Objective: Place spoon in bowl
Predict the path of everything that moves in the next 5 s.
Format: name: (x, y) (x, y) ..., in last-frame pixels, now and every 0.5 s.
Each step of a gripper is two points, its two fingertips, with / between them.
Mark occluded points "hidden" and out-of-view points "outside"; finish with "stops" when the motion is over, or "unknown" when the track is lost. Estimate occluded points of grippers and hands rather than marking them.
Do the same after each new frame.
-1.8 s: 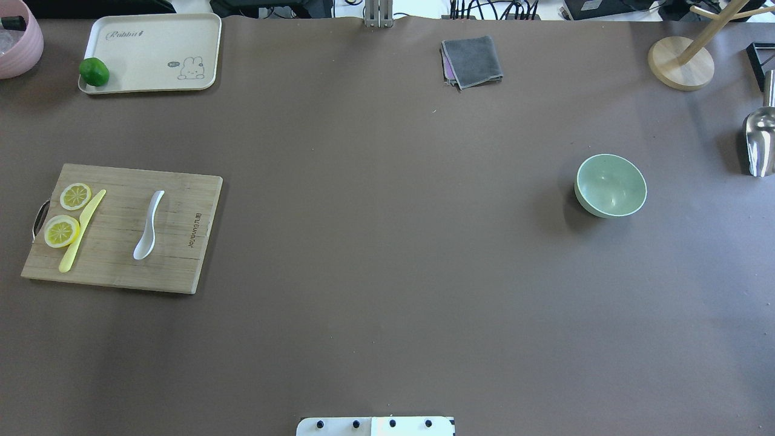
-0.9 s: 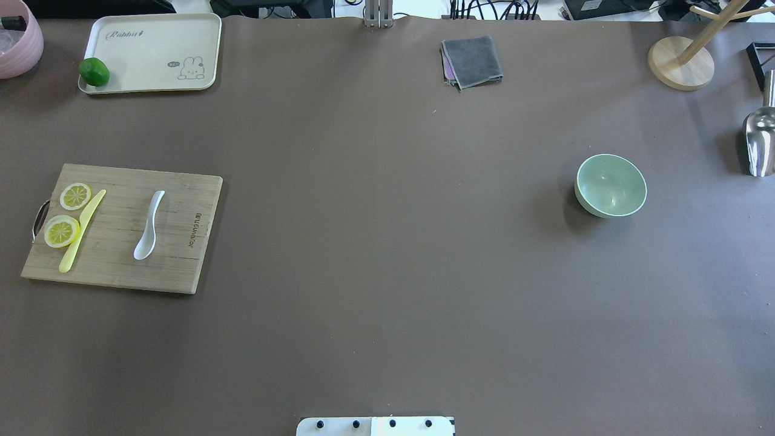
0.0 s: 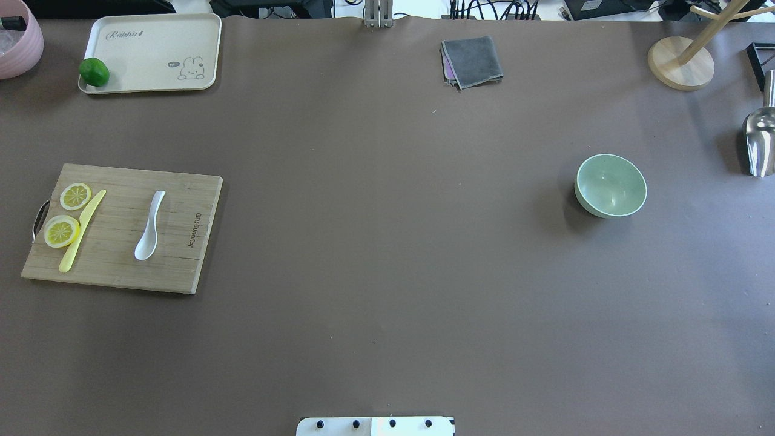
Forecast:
light green bowl: (610, 185) (610, 185) (610, 185) (610, 185) (610, 185) (610, 185) (610, 185) (610, 185) (600, 185) (537, 187) (454, 208)
robot's left gripper: outside outside outside outside outside (37, 125)/(83, 124) (118, 158)/(163, 155) (122, 163)/(167, 161) (116, 170)/(158, 167) (125, 191)/(159, 191) (136, 202)/(162, 203)
robot's right gripper: outside outside outside outside outside (714, 174)/(754, 171) (653, 185)/(688, 183) (634, 195)/(664, 194) (633, 193)/(640, 193) (565, 189)/(567, 189) (471, 222)/(473, 223)

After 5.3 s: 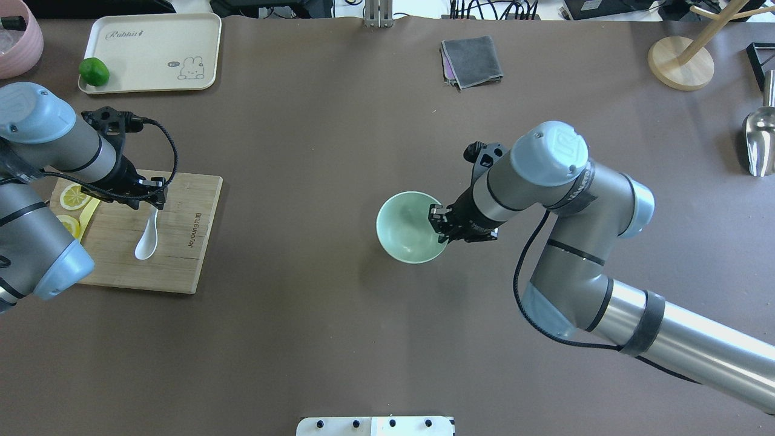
white ceramic spoon: (150, 226) (151, 226) (154, 226) (196, 221) (288, 218) (342, 240) (364, 249) stops
light green bowl: (412, 226) (375, 260) (369, 262) stops
robot's left gripper: (137, 204)/(160, 205) (141, 209)/(159, 209) (150, 211)/(160, 211) (196, 199)/(204, 199) (287, 197)/(296, 195) (332, 230)/(352, 226) (269, 195)/(316, 183) (124, 152)/(171, 156) outside/(15, 142) outside outside
robot's right gripper: (430, 248)/(432, 249) (403, 272)/(405, 273) (391, 262)/(411, 268) (463, 213)/(506, 231) (560, 199)/(604, 211) (598, 200)/(642, 210) (619, 199)/(663, 211) (697, 192)/(742, 197) outside outside outside

